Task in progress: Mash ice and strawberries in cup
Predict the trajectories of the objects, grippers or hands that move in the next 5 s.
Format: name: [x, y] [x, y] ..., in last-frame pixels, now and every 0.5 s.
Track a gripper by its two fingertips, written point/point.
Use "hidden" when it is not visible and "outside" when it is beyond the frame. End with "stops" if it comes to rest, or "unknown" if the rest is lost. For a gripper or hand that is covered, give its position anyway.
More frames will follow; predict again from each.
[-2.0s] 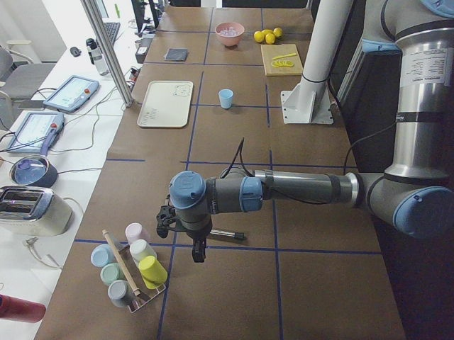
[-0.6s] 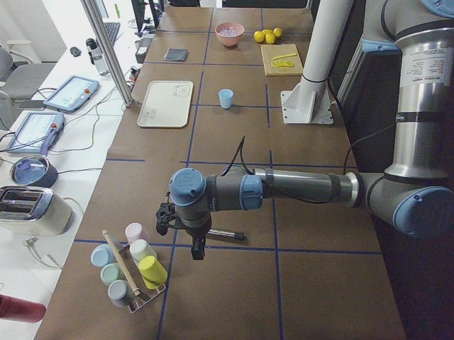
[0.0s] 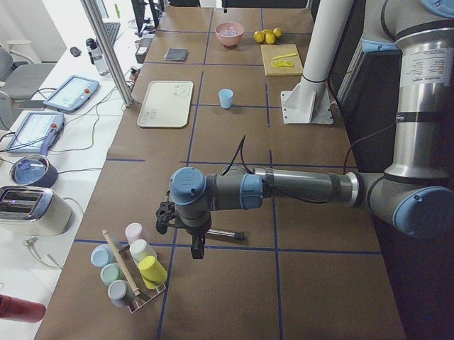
robot's right gripper: [225, 13]/[222, 8] [226, 19]/[224, 14] [229, 24]/[226, 19] [230, 25]/[227, 21] [231, 28]/[228, 24] [232, 29]/[229, 26] [231, 30]/[229, 27] [232, 31]/[230, 28] [232, 31]/[230, 28] [232, 31]/[230, 29] [230, 24]/[229, 22]

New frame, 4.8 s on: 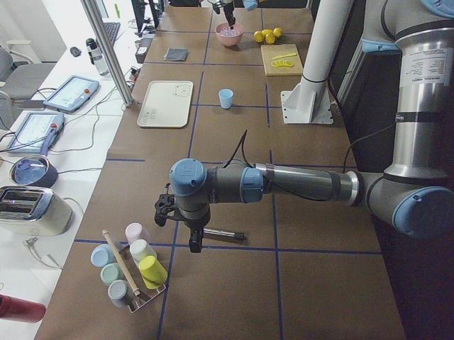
clear ice cube: [232, 30] [226, 27] [221, 24] [219, 38] [222, 69] [224, 78] [225, 87] [226, 93] hidden hidden hidden
robot's right gripper: [231, 29]/[230, 28] [229, 15]/[227, 13] [219, 13]/[219, 12] [220, 39]/[219, 37] [223, 73]/[223, 70] [225, 89]/[225, 86] [227, 93]/[227, 90] [227, 93]/[227, 90] [226, 93]/[227, 89] [225, 94]/[227, 85] [223, 71]/[225, 62]

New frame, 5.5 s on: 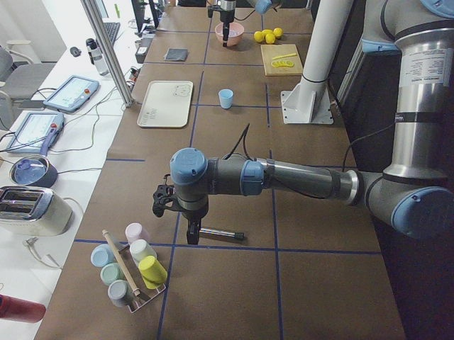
robot's left gripper: [196, 240]/[199, 214] [196, 235]/[199, 209] [197, 233]/[200, 207] [198, 233]/[200, 207] [198, 233]/[201, 207] [199, 234]/[201, 208] [199, 233]/[201, 207] [198, 231]/[201, 205] [199, 230]/[202, 204] stops
robot's right gripper: [225, 48]/[225, 41] [225, 31]/[224, 24] [230, 23]/[226, 16] [232, 27]/[228, 21] [233, 31]/[229, 25] [233, 32]/[230, 27] [235, 35]/[232, 31] stops

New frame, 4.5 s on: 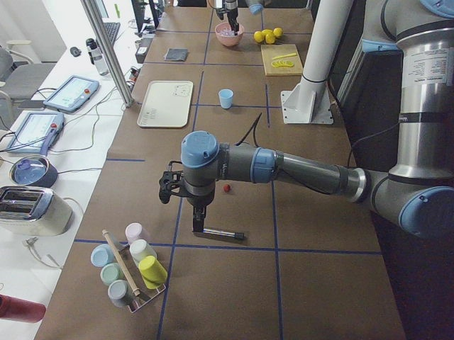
clear ice cube: [235, 34] [234, 33] [234, 33] [233, 28] [227, 30] [220, 36] [223, 56] [227, 78] [226, 87] stops
robot's right gripper: [235, 36]/[233, 33] [236, 36]/[233, 33] [234, 34]/[233, 33] [232, 28]/[231, 27] [224, 24]/[223, 23] [219, 36]/[219, 34] [226, 62]/[226, 60] [228, 82]/[228, 79] [227, 88]/[227, 85] stops

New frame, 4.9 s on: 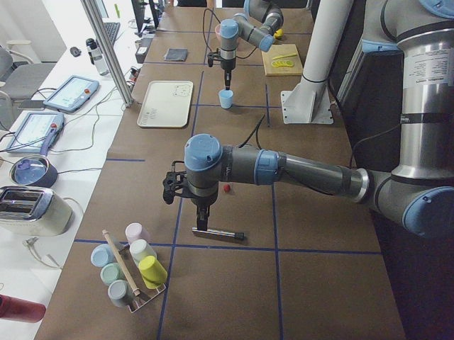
robot's right gripper: [228, 90]/[228, 87] [228, 90]/[228, 86] [227, 91]/[227, 82] [224, 78]/[225, 69] [224, 49]/[223, 41] [224, 29]/[222, 22] [224, 22]/[222, 15] [222, 27]/[221, 20] [224, 33]/[222, 26] [225, 35]/[223, 29] [226, 35]/[224, 30]

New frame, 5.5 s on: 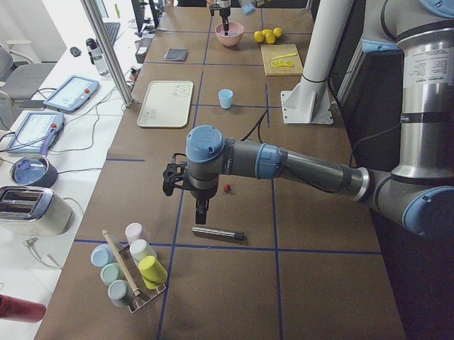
clear ice cube: [226, 35] [226, 35] [225, 34] [221, 33] [217, 31] [219, 52] [222, 77] [225, 90] [225, 91] hidden hidden
robot's right gripper: [226, 36]/[224, 31] [226, 36]/[225, 32] [225, 35]/[225, 33] [224, 30]/[223, 29] [217, 29]/[217, 28] [218, 49]/[218, 47] [222, 78]/[222, 75] [225, 90]/[225, 87] stops

